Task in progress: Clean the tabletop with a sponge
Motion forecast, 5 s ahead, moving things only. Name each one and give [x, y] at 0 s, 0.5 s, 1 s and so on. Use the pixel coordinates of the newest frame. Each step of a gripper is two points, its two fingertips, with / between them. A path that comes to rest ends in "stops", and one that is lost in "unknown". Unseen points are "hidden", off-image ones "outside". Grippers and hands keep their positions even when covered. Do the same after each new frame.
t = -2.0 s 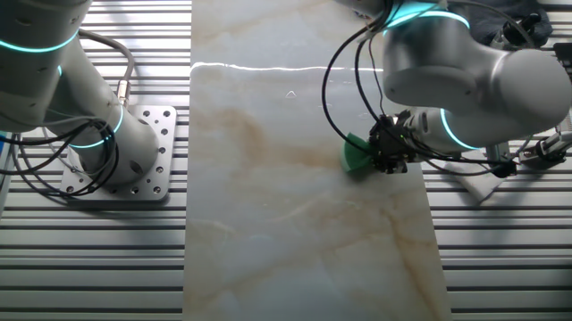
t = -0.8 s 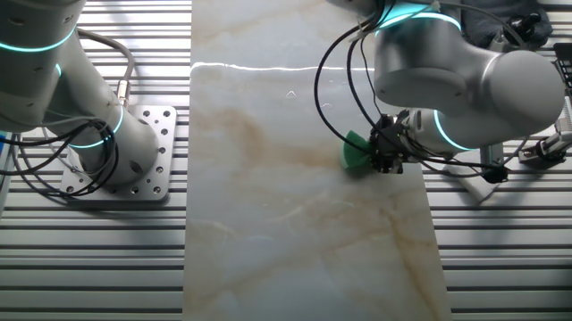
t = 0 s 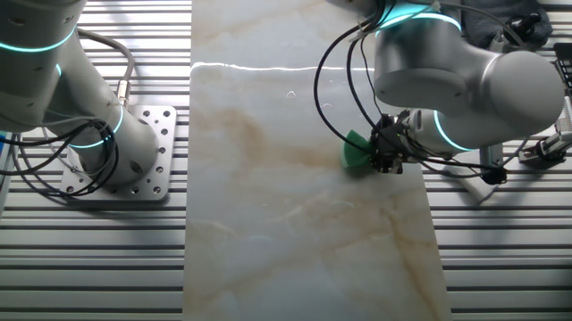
green sponge: [363, 152] [362, 152] [359, 153] [356, 154] [356, 152] [355, 147] [355, 139] [354, 129] [354, 119] [354, 109] [353, 103]
gripper: [370, 147]/[370, 159] [370, 147]/[370, 159] [367, 148]/[367, 160] [363, 149]/[364, 160] [364, 145]/[365, 157] [362, 140]/[362, 152] [362, 134]/[362, 145] [363, 125]/[362, 136] [363, 115]/[363, 126] [363, 106]/[361, 116] [362, 100]/[360, 110]

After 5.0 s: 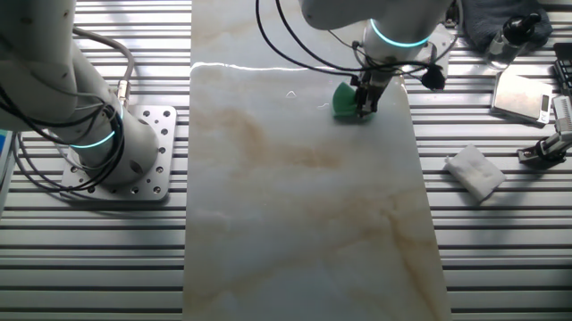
green sponge: [353, 103] [352, 97] [350, 91] [355, 88] [360, 86] [360, 87] [359, 88] [353, 90] [343, 93] [336, 96] [329, 98]
gripper: [362, 100]/[360, 110] [360, 94]/[358, 104] [359, 88]/[357, 98] [363, 85]/[361, 95] [369, 85]/[367, 95] [375, 85]/[373, 95] [368, 88]/[367, 98] [358, 92]/[357, 101] [351, 94]/[350, 102] [342, 96]/[341, 104] [333, 98]/[332, 106]

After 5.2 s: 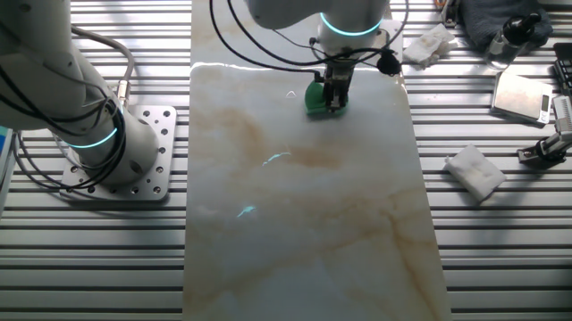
green sponge: [326, 99] [323, 103] [320, 115] [320, 125] [320, 136] [320, 141] [319, 141] [318, 141] [316, 136] [315, 123] [314, 109]
gripper: [331, 99]/[331, 107] [329, 104]/[329, 112] [327, 113]/[327, 121] [327, 123]/[328, 132] [327, 137]/[329, 146] [328, 142]/[329, 151] [327, 140]/[328, 149] [325, 137]/[326, 146] [323, 130]/[324, 139] [321, 116]/[322, 125] [320, 102]/[320, 110]

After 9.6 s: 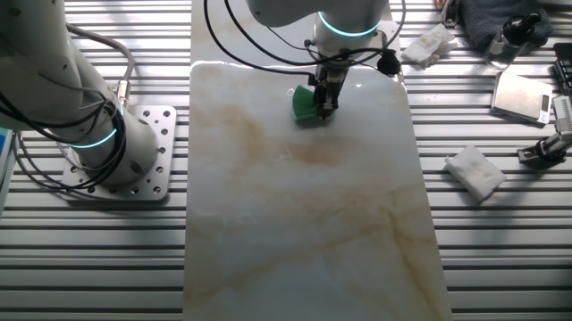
gripper: [320, 101]/[321, 112] [321, 95]/[321, 117] [321, 95]/[321, 117] [320, 99]/[320, 114] [320, 95]/[320, 117] [320, 90]/[320, 120] [321, 90]/[320, 120] [320, 95]/[321, 118] [320, 99]/[320, 114] stops

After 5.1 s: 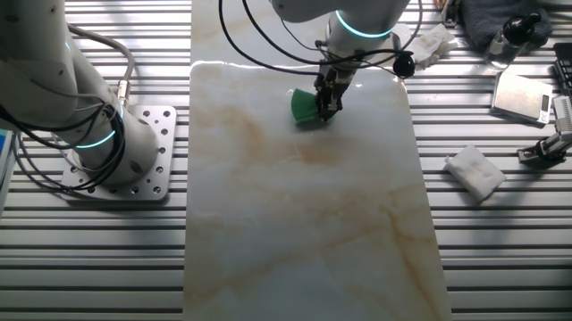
green sponge: [311, 108] [310, 111] [312, 117] [313, 125] [314, 130] [311, 126] [309, 121] [306, 117] [304, 113] stops
gripper: [319, 101]/[320, 116] [319, 105]/[320, 120] [321, 111]/[323, 127] [321, 120]/[324, 136] [322, 123]/[324, 139] [318, 116]/[320, 132] [316, 113]/[317, 129] [314, 109]/[314, 124] stops

